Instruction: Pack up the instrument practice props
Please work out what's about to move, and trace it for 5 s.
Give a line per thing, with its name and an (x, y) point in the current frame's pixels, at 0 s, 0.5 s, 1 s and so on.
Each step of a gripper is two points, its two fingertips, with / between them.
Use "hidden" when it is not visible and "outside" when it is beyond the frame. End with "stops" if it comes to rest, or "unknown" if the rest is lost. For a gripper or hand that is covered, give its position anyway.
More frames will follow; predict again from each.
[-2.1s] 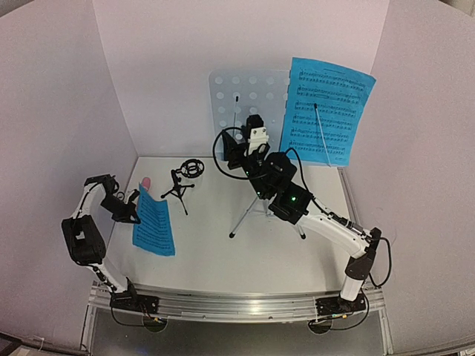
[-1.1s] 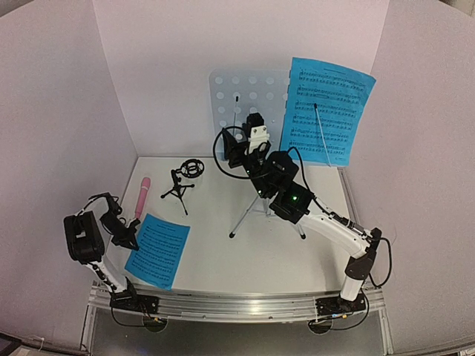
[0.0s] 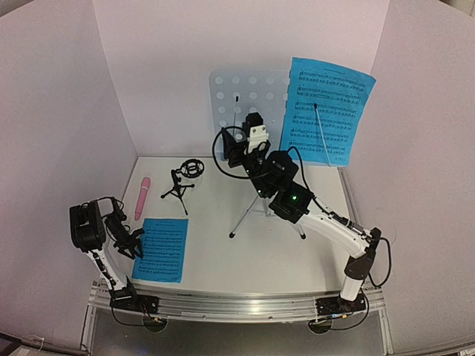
left gripper: (134, 259)/(142, 257) (134, 258)/(143, 257) (138, 197)/(138, 194) (176, 145)/(168, 133) (237, 143)/(230, 131) (272, 149)/(264, 137) (276, 154)/(267, 141) (283, 153)/(274, 138) (286, 151)/(277, 135) (289, 157)/(281, 139) (300, 171)/(293, 145)
right gripper: (223, 128)/(243, 124) (220, 130)/(240, 125) (224, 154)/(243, 148) (289, 156)/(310, 149) (316, 140)/(338, 139) (316, 138)/(336, 137) (312, 144)/(330, 142) (312, 146)/(329, 144) (310, 156)/(327, 151) (324, 143)/(347, 138) (344, 122)/(367, 125)

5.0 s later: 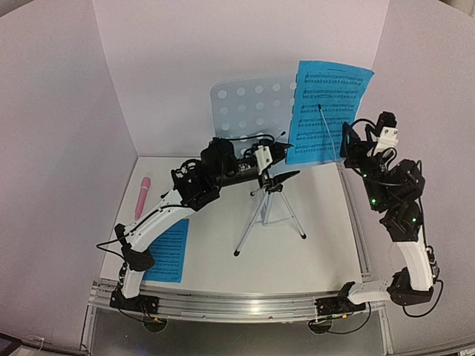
blue sheet music page: (327, 112) (324, 116) (324, 116) (324, 117) (323, 116) (322, 116) (322, 116) (321, 116) (310, 112) (300, 109) (293, 108)
light blue perforated music stand: (284, 140) (279, 144) (279, 144) (278, 145) (278, 143) (278, 143) (278, 143) (277, 143) (268, 137) (261, 132) (257, 128)
left gripper: (300, 171)/(293, 145) (293, 174)/(286, 148) (280, 177)/(273, 148) (266, 180)/(260, 148) (246, 173)/(235, 139) (228, 169)/(214, 137) (219, 169)/(203, 138) (217, 170)/(201, 139) stops
right gripper: (344, 122)/(367, 125) (301, 156)/(321, 147) (282, 179)/(294, 168) (263, 203)/(264, 191) (257, 183)/(275, 178) (252, 191)/(268, 185) (260, 184)/(276, 178) (260, 179)/(277, 176) (252, 174)/(271, 172) (244, 169)/(265, 168) (237, 164)/(262, 165)

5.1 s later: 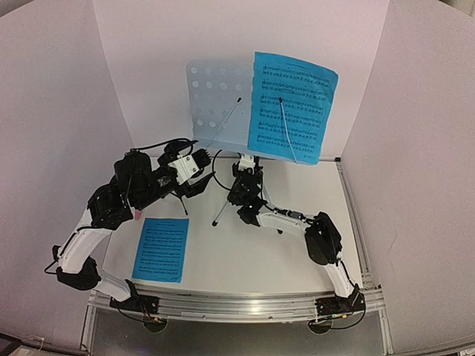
blue sheet music page: (291, 108) (292, 108) (292, 108) (292, 108) (292, 108) (292, 108) (292, 108) (292, 108) (293, 107) (279, 102) (239, 104)
left gripper: (215, 172)/(198, 141) (220, 174)/(205, 143) (231, 176)/(216, 144) (244, 165)/(230, 142) (252, 154)/(239, 138) (258, 149)/(245, 137) (261, 147)/(250, 138) (263, 145)/(256, 139) (263, 142)/(263, 140) (244, 135)/(244, 133) (198, 132)/(198, 130)
right gripper: (235, 162)/(261, 164) (237, 162)/(266, 159) (236, 176)/(266, 169) (240, 204)/(260, 192) (267, 185)/(286, 173) (282, 142)/(304, 136) (277, 134)/(298, 132) (277, 130)/(294, 129) (286, 129)/(293, 128) stops

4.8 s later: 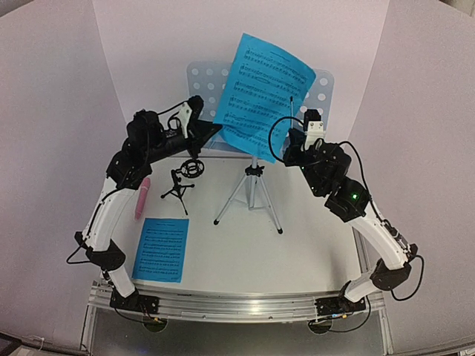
blue sheet music page: (262, 97) (206, 114) (172, 162) (158, 180) (153, 185) (134, 190) (130, 208) (129, 199) (133, 193) (141, 194) (147, 193)
left gripper: (223, 127)/(222, 125) (162, 140)/(161, 138) (137, 174)/(136, 171) (132, 182)/(132, 179) (128, 184)/(127, 181) (107, 174)/(105, 168) (114, 188)/(113, 183) (112, 181)/(111, 178) (117, 173)/(116, 170) (128, 173)/(126, 171) (134, 174)/(133, 171)
right gripper: (289, 129)/(294, 128) (286, 130)/(299, 129) (272, 130)/(298, 128) (270, 132)/(296, 129) (253, 146)/(277, 136) (210, 186)/(224, 170) (179, 218)/(187, 209) (165, 223)/(173, 219) (159, 217)/(168, 216) (151, 218)/(164, 217) (146, 217)/(163, 215)

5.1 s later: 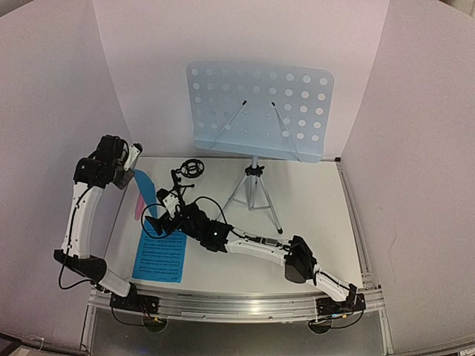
blue sheet music page: (148, 193) (149, 192) (152, 190) (154, 196) (151, 199) (145, 214) (147, 218) (151, 216) (153, 225) (154, 237) (154, 249)
left gripper: (135, 174)/(134, 171) (137, 174)/(135, 171) (138, 176)/(136, 172) (140, 182)/(138, 179) (143, 195)/(139, 190) (145, 211)/(141, 207) (150, 215)/(146, 211) (155, 212)/(152, 209) (155, 218)/(153, 215) (154, 226)/(152, 224) (152, 235)/(151, 232)
right gripper: (145, 217)/(163, 215) (146, 212)/(163, 212) (156, 211)/(161, 211) (170, 219)/(173, 217) (177, 216)/(180, 215) (178, 217)/(181, 215) (179, 219)/(182, 216) (184, 216)/(188, 213) (187, 218)/(193, 219) (189, 221)/(198, 227) (191, 224)/(203, 235)

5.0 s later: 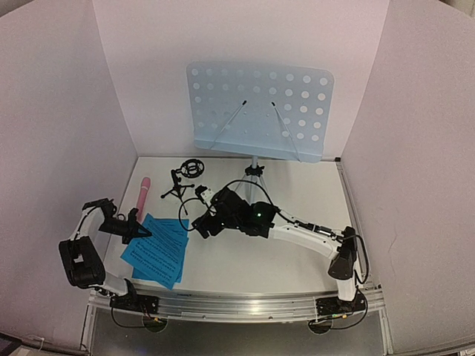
blue sheet music page: (154, 250) (154, 249) (154, 249) (156, 247) (159, 247) (161, 246) (163, 246) stops
left gripper: (152, 235)/(151, 233) (150, 237)/(150, 235) (148, 239)/(148, 237) (149, 238)/(148, 236) (151, 241)/(150, 239) (151, 243)/(152, 240) (145, 247)/(152, 240) (140, 251)/(153, 240) (137, 248)/(149, 237) (135, 244)/(143, 233) (134, 254)/(145, 241)
right gripper: (191, 224)/(203, 236) (192, 226)/(205, 238) (193, 228)/(206, 240) (194, 229)/(207, 243) (193, 230)/(207, 243) (193, 230)/(207, 243) (193, 230)/(207, 243) (193, 230)/(207, 243) (190, 232)/(203, 244) (186, 235)/(198, 245) (188, 254)/(193, 258)

